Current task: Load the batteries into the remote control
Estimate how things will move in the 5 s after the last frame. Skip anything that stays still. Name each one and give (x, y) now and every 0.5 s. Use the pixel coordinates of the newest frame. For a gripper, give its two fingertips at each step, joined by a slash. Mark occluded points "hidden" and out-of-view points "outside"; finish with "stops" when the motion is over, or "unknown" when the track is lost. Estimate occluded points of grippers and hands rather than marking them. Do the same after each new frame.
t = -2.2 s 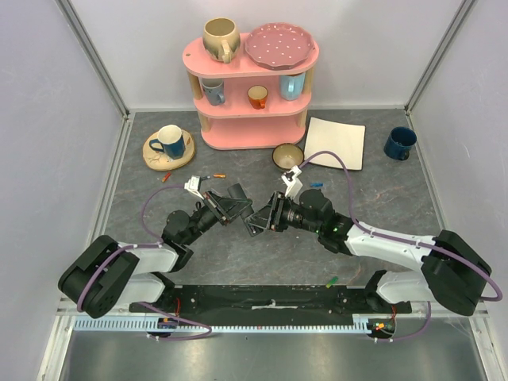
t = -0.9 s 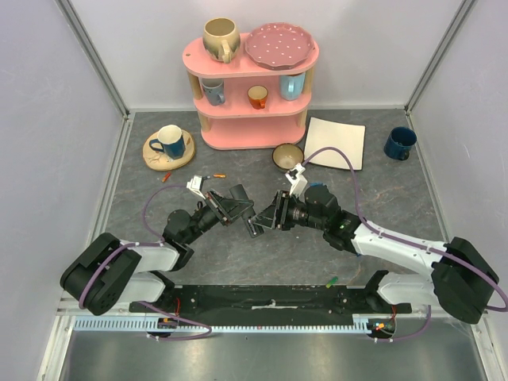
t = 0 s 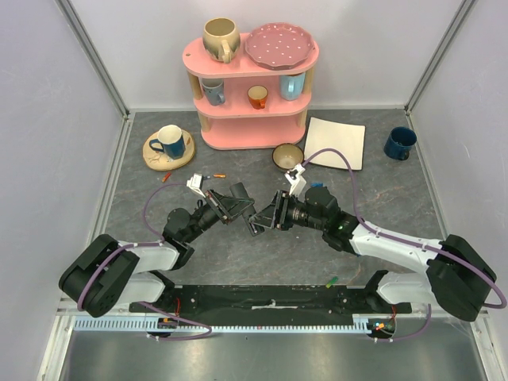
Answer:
black remote control: (247, 210) (247, 210) (247, 210) (248, 210) (246, 212) (240, 217) (234, 220) stops
robot's left gripper: (253, 200)/(253, 199) (253, 200)/(253, 199) (253, 201)/(253, 201) (255, 201)/(255, 200) (254, 203)/(254, 202) (249, 211)/(249, 211) (238, 211)/(237, 211) stops
robot's right gripper: (250, 220)/(257, 220) (258, 209)/(267, 208) (259, 223)/(268, 222) (253, 222)/(259, 222) (261, 214)/(271, 210) (298, 194)/(317, 192) (314, 193)/(334, 192) (306, 188)/(325, 187) (306, 183)/(323, 183) (309, 183)/(321, 183) (310, 195)/(322, 195)

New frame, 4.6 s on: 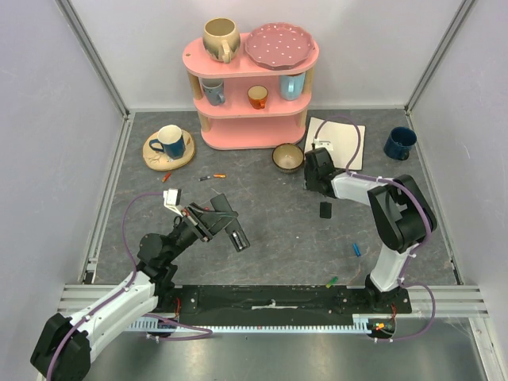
robot's right gripper: (310, 184)/(321, 184) (303, 197)/(315, 197) (293, 212)/(304, 210) (291, 214)/(302, 211) (292, 214)/(303, 216) (298, 212)/(308, 217) (301, 212)/(311, 218) (299, 211)/(313, 219) (295, 210)/(314, 215) (296, 211)/(308, 204) (301, 217)/(309, 212)

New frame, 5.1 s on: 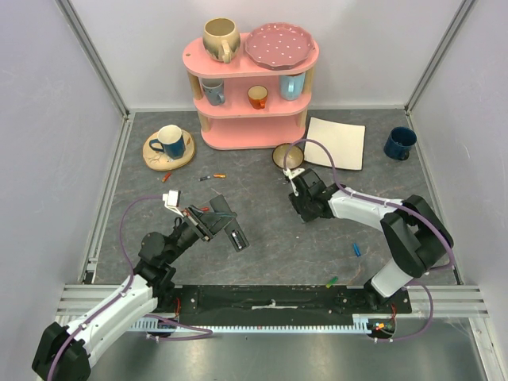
black remote control: (229, 223) (230, 223) (230, 223) (230, 223) (230, 223) (230, 223) (235, 223) (242, 223) (241, 221) (238, 218) (237, 219)
blue battery: hidden hidden hidden (294, 218) hidden hidden (293, 213) (282, 222) (261, 229) (252, 236) (251, 238)
robot's left gripper: (235, 213)/(235, 213) (236, 213)/(236, 213) (236, 213)/(237, 213) (236, 213)/(237, 213) (236, 213)/(237, 213) (236, 213)/(236, 213) (241, 214)/(241, 213) (248, 214)/(248, 213) (248, 212)/(248, 211) (244, 209)/(244, 208) (242, 210)/(243, 209)
robot's right gripper: (302, 218)/(310, 214) (300, 217)/(302, 216) (294, 222)/(301, 220) (298, 223)/(303, 221) (294, 223)/(299, 221) (294, 220)/(295, 220) (294, 217)/(294, 217) (284, 225)/(284, 225) (262, 232)/(262, 232) (255, 238)/(255, 238) (254, 240)/(254, 240)

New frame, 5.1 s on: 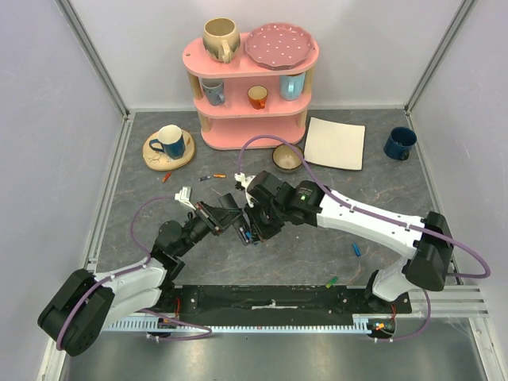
robot's right gripper: (254, 240)/(254, 240) (254, 239)/(254, 239) (253, 238)/(253, 238) (253, 238)/(253, 238) (253, 234)/(253, 234) (254, 234)/(254, 234) (254, 235)/(256, 233) (253, 235)/(258, 232) stops

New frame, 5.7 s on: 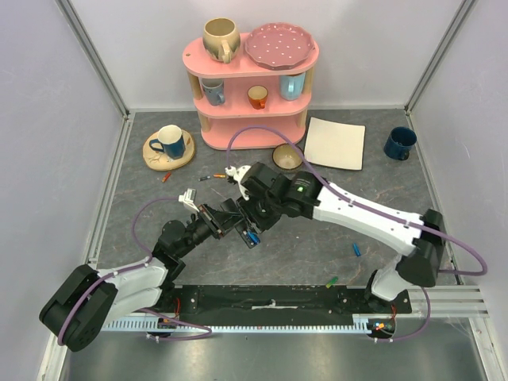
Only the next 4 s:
robot's left gripper: (245, 215)/(245, 214) (249, 217)/(249, 216) (251, 217)/(251, 216) stops
robot's right gripper: (251, 229)/(258, 223) (265, 221)/(277, 215) (258, 232)/(267, 226) (256, 241)/(263, 234) (257, 243)/(263, 238) (255, 244)/(260, 240) stops

